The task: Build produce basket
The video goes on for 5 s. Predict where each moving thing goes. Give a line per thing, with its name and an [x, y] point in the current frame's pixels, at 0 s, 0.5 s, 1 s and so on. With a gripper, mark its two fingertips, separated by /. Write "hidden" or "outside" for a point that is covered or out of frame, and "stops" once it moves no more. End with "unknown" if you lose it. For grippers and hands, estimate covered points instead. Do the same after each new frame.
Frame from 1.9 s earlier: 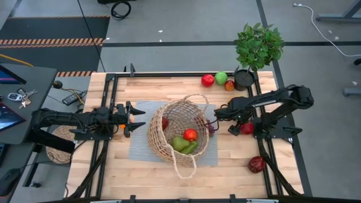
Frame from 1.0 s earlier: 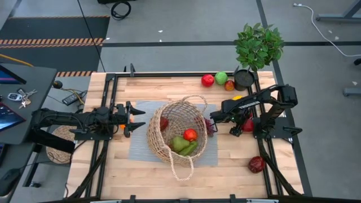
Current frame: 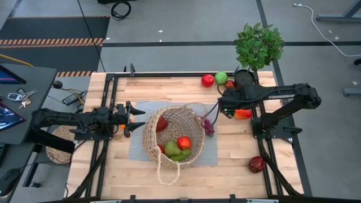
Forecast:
dark red pomegranate: [232, 101] [215, 92] [193, 111] [184, 123] [176, 131] [175, 132] [174, 127] [173, 133] [173, 141] [180, 134] [179, 130]
robot's right gripper: [229, 106]/[239, 95] [209, 97]/[218, 86] [190, 119]/[193, 101] [182, 133]/[184, 114] [175, 140]/[173, 121] [176, 139]/[173, 124] [172, 135]/[175, 116] [172, 140]/[174, 124] [172, 150]/[174, 133] [174, 149]/[175, 131] [178, 145]/[180, 127]

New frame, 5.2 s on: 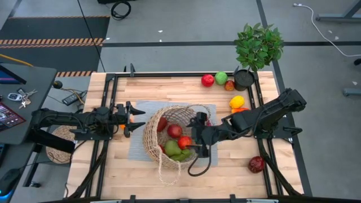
dark red pomegranate: [175, 131] [181, 128] stops
bright red apple: [208, 80] [208, 80] [208, 80] [208, 80] [208, 80] [208, 81] [208, 81] [206, 81] [202, 79] [197, 77] [195, 89]
robot's right gripper: [187, 146]/[187, 127] [209, 134]/[211, 119] [212, 119]/[217, 107] [205, 101]/[210, 90] [202, 85]/[210, 78] [200, 80]/[210, 73] [201, 83]/[211, 76] [201, 85]/[209, 79] [198, 85]/[205, 78] [191, 79]/[197, 68] [192, 93]/[194, 78]

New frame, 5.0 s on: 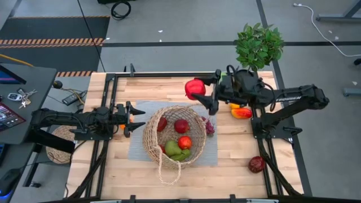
bright red apple: [195, 89] [187, 108] [175, 114] [170, 122] [174, 130] [166, 134] stops
robot's right gripper: [192, 93]/[194, 78] [183, 117]/[186, 98] [170, 121]/[171, 111] [167, 130]/[167, 118] [172, 139]/[170, 123] [172, 129]/[176, 111] [200, 136]/[197, 118] [222, 127]/[227, 115] [231, 120]/[239, 110] [236, 120]/[243, 108] [240, 120]/[244, 109]

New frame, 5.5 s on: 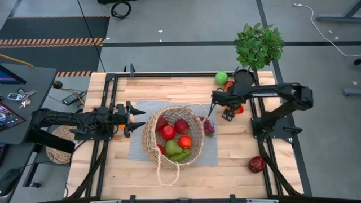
red-orange mango: [235, 108] [218, 111] [202, 114] [186, 117] [184, 125] [183, 132] [180, 135] [176, 133] [172, 130] [175, 130] [181, 131]
robot's right gripper: [230, 113]/[236, 104] [211, 85]/[218, 77] [198, 93]/[201, 81] [185, 125]/[186, 111] [179, 146]/[179, 130] [181, 145]/[181, 132] [181, 139]/[179, 133] [177, 140]/[176, 133] [172, 136]/[170, 125] [171, 136]/[171, 122] [171, 138]/[173, 120]

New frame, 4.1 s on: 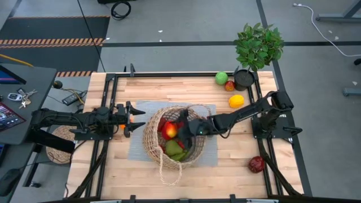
red-orange mango: [171, 130] [176, 131] [182, 132] stops
robot's right gripper: [171, 136]/[170, 124] [170, 137]/[170, 122] [175, 143]/[176, 124] [191, 164]/[192, 142] [193, 163]/[194, 142] [203, 172]/[201, 153] [217, 177]/[213, 157] [224, 162]/[228, 148] [233, 143]/[243, 134] [233, 119]/[245, 113] [233, 106]/[245, 102]

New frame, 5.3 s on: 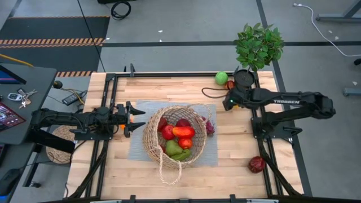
yellow bell pepper: [236, 101] [236, 101] [235, 101] [230, 104] [225, 110] [225, 111] [224, 110] [220, 104] [214, 96] [206, 90] [197, 94]
robot's right gripper: [228, 101]/[241, 96] [229, 101]/[242, 97] [228, 101]/[241, 97] [225, 103]/[235, 100] [218, 96]/[228, 93] [218, 108]/[227, 101] [220, 116]/[229, 108] [220, 114]/[227, 108] [205, 88]/[213, 81] [200, 88]/[204, 78] [189, 99]/[196, 85]

